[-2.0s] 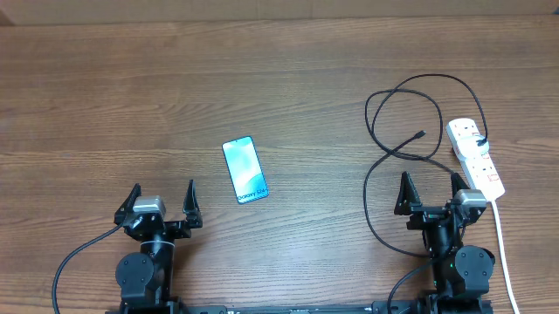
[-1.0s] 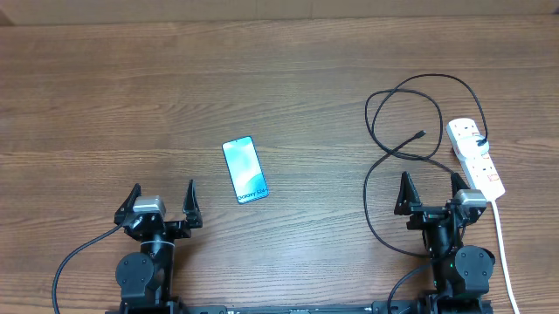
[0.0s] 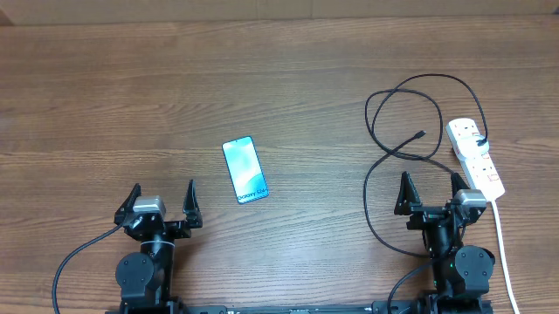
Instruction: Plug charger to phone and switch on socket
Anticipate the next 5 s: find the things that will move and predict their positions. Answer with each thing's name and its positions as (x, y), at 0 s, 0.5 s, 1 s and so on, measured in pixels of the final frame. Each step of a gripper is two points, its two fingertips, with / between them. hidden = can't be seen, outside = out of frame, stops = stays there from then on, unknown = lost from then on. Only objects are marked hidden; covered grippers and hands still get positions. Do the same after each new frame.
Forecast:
robot's left gripper: (137, 185)/(184, 181) (137, 185)/(184, 181) (137, 185)/(184, 181) (137, 185)/(184, 181) (137, 185)/(184, 181) (137, 185)/(184, 181) (152, 186)/(194, 184) (152, 188)/(195, 184) (163, 161)/(206, 152) (225, 129)/(271, 126) (235, 135)/(278, 127)

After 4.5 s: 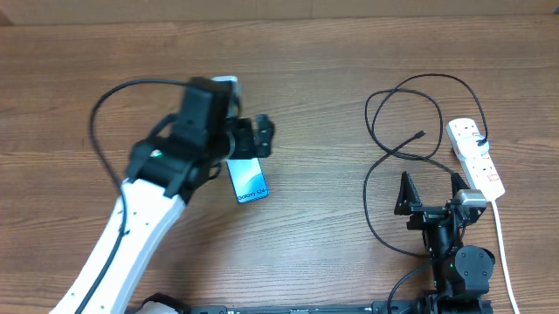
robot's left gripper: (225, 129)/(271, 126) (235, 135)/(278, 127) (220, 154)/(257, 135) (220, 166)/(255, 150) (221, 170)/(257, 157) (225, 173)/(259, 162) (225, 176)/(260, 165) (227, 175)/(261, 163) (227, 174)/(260, 164) (225, 174)/(260, 163) (223, 170)/(259, 159)

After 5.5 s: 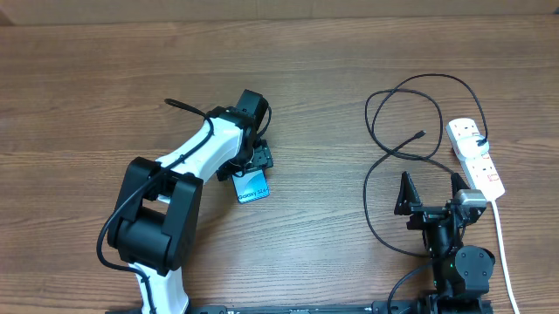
blue-screen smartphone: (245, 170) (245, 170) (244, 172) (242, 175) (242, 176) (243, 177) (246, 175) (249, 178) (258, 181) stops
robot's left gripper: (226, 170)/(255, 161) (226, 170)/(253, 162) (227, 171)/(250, 163) (223, 175)/(246, 167) (226, 177)/(249, 169) (226, 180)/(250, 171) (232, 178)/(255, 167) (235, 182)/(257, 170) (246, 186)/(267, 172) (251, 186)/(271, 170) (251, 186)/(271, 170)

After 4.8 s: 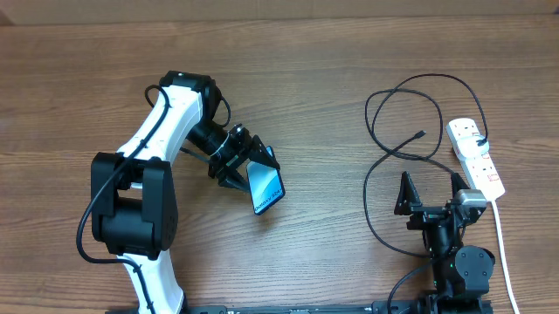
blue-screen smartphone: (262, 181) (262, 181) (262, 180) (263, 180) (263, 179) (263, 179) (266, 167) (271, 151) (272, 144) (272, 139) (274, 136)
robot's left gripper: (251, 186)/(271, 170) (251, 186)/(271, 170) (251, 186)/(271, 170) (251, 186)/(271, 170) (253, 186)/(272, 169) (253, 186)/(272, 169) (254, 180)/(273, 164) (259, 159)/(276, 143) (260, 143)/(275, 125) (260, 143)/(275, 124) (265, 143)/(279, 122)
robot's right gripper: (407, 174)/(453, 176) (407, 174)/(453, 176) (407, 174)/(453, 176) (407, 174)/(453, 176) (407, 174)/(453, 176) (407, 174)/(453, 176) (407, 174)/(453, 175) (372, 192)/(398, 181) (368, 197)/(387, 188) (370, 185)/(395, 187) (318, 178)/(346, 178)

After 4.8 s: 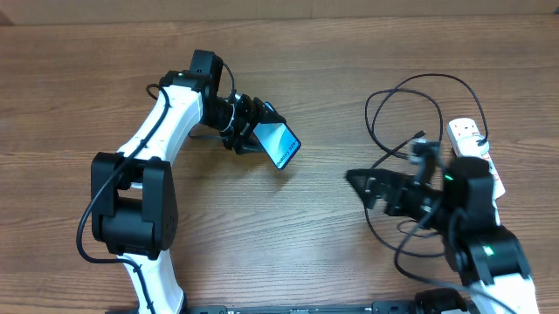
blue-screen smartphone: (273, 136) (277, 137) (281, 138) (287, 139) (295, 141) (299, 142) stops
robot's left gripper: (263, 143)/(278, 123) (267, 143)/(280, 122) (275, 148)/(288, 125) (282, 145)/(295, 123) (287, 148)/(299, 125) (292, 148)/(305, 127) stops
robot's right gripper: (346, 176)/(374, 179) (302, 164)/(328, 167) (300, 142)/(323, 144) (292, 143)/(315, 144) (297, 138)/(314, 141) (299, 139)/(312, 142) (304, 139)/(311, 140) (304, 142)/(311, 144) (302, 140)/(308, 141) stops

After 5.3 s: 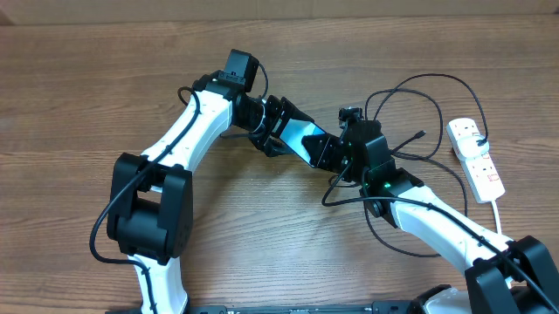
blue-screen smartphone: (302, 140) (300, 137) (300, 127) (278, 153) (238, 169) (248, 151) (250, 147) (248, 150) (247, 148) (246, 144) (244, 141)
robot's left gripper: (292, 147)/(307, 122) (290, 148)/(309, 115) (276, 124)/(297, 91) (163, 117)/(194, 84) (148, 172)/(179, 132) (200, 180)/(210, 146) (234, 156)/(240, 126) (239, 150)/(242, 131) (241, 143)/(243, 129) (243, 138)/(244, 134) (240, 135)/(240, 134)
robot's right gripper: (307, 140)/(307, 140) (305, 140)/(305, 140) (304, 133)/(304, 133) (286, 153)/(286, 153) (248, 170)/(248, 170) (258, 151)/(258, 151) (257, 150)/(257, 150) (254, 155)/(254, 155) (255, 151)/(255, 151) (254, 147)/(254, 148) (251, 146)/(250, 160)

